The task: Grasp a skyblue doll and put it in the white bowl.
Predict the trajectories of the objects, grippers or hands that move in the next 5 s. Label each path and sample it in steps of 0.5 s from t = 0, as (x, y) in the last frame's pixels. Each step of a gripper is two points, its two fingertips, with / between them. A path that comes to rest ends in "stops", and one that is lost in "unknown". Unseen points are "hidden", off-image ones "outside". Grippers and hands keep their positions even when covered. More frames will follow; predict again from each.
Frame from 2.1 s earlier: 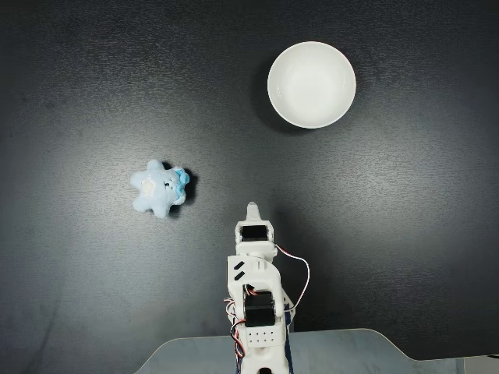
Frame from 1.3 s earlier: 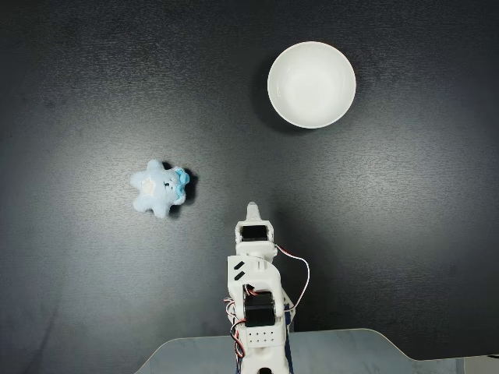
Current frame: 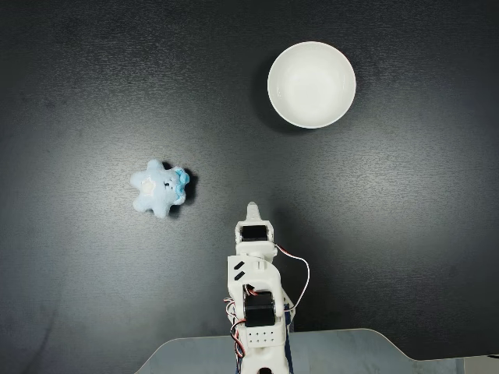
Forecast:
white robot gripper: (252, 203)/(253, 205) (252, 203)/(253, 205) (252, 202)/(252, 204) (250, 193)/(251, 195) (247, 190)/(248, 194) (242, 249)/(243, 253) (231, 226)/(233, 231) (209, 183)/(211, 190) (149, 189)/(153, 196) (132, 203)/(140, 210) (143, 207)/(155, 216)

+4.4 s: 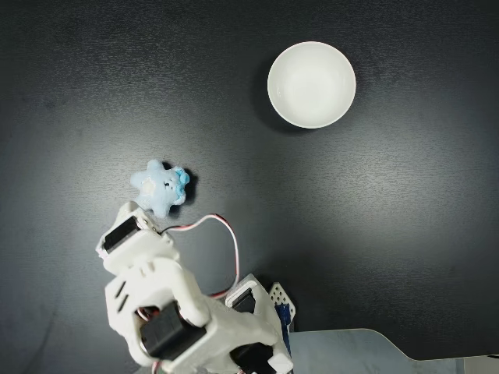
white robot gripper: (129, 203)/(137, 209) (140, 206)/(152, 215) (151, 210)/(168, 221) (131, 196)/(172, 218) (111, 182)/(175, 216) (108, 181)/(175, 213) (127, 178)/(182, 205) (135, 175)/(182, 200) (143, 175)/(183, 198) (148, 178)/(185, 198) (155, 180)/(181, 195)

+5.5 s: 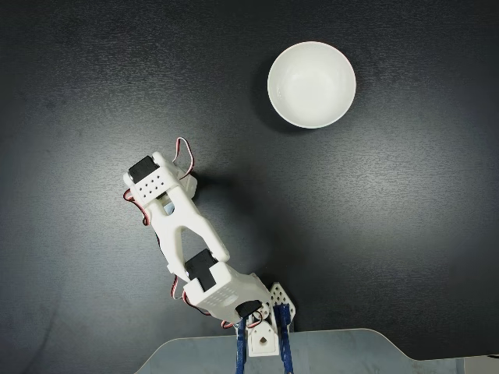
sky-blue plush doll: (161, 190) (162, 192) (153, 184) hidden (221, 106) (297, 79) (327, 78) (324, 73) (309, 71) (310, 76) (313, 84)
white robot gripper: (167, 186)/(180, 194) (166, 185)/(176, 192) (151, 168)/(161, 175) (178, 125)/(188, 132) (228, 93)/(239, 100) (309, 68)/(318, 75) (340, 67)/(348, 74) (336, 63)/(344, 71) (319, 59)/(328, 68) (313, 56)/(325, 73) (310, 53)/(325, 81)

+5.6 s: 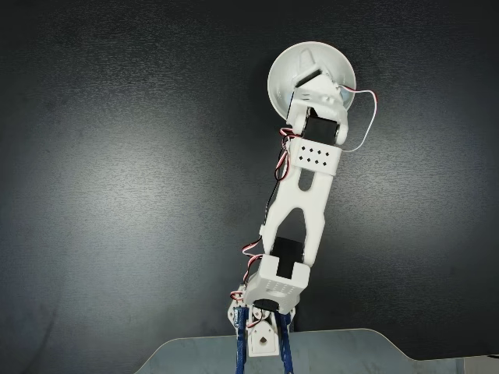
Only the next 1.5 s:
sky-blue plush doll: (318, 93) (313, 95) (307, 97) (306, 97)
white robot gripper: (306, 50)/(325, 90) (289, 51)/(324, 95) (260, 72)/(314, 108) (251, 89)/(313, 126)

